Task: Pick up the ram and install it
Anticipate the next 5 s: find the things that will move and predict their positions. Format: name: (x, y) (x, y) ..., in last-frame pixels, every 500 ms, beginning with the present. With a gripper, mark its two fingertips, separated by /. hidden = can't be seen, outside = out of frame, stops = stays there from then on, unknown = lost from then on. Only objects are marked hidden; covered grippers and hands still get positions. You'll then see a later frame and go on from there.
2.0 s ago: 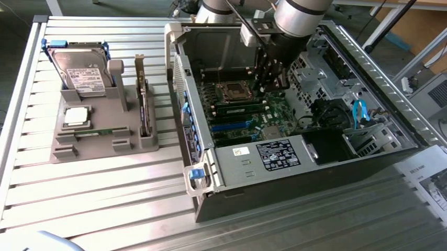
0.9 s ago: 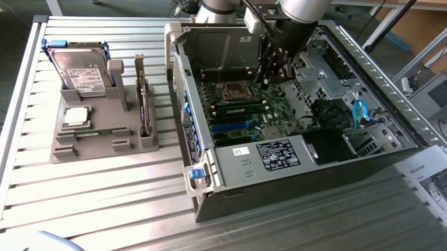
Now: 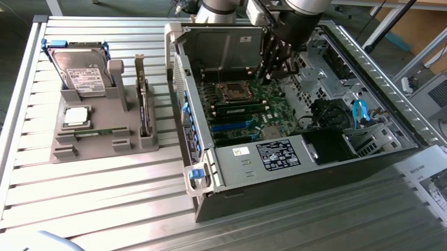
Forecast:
black robot gripper: (257, 77)/(266, 84) (258, 75)/(267, 81) (258, 73)/(268, 79) (258, 73)/(268, 79) (258, 73)/(268, 79) (261, 75)/(266, 78) (264, 77)/(267, 78) (268, 78)/(271, 79) (271, 78)/(274, 80) (275, 79)/(278, 80) (277, 80)/(280, 82)

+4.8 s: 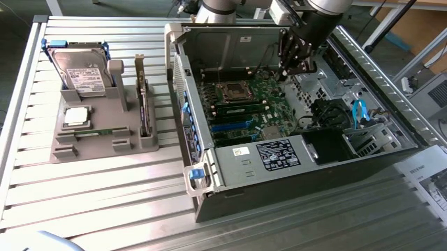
black robot gripper: (277, 79)/(280, 81) (276, 82)/(279, 83) (275, 84)/(278, 86) (274, 87)/(277, 88) (273, 89)/(276, 90) (272, 91)/(275, 92) (272, 93)/(275, 94) (270, 94)/(273, 96) (269, 96)/(272, 98) stops

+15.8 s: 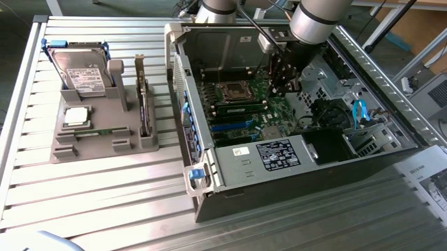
black robot gripper: (268, 97)/(271, 98) (265, 97)/(268, 98) (263, 97)/(265, 99) (260, 97)/(263, 99) (257, 98)/(260, 99) (252, 98)/(255, 99) (248, 98)/(251, 100) (243, 99)/(246, 100) stops

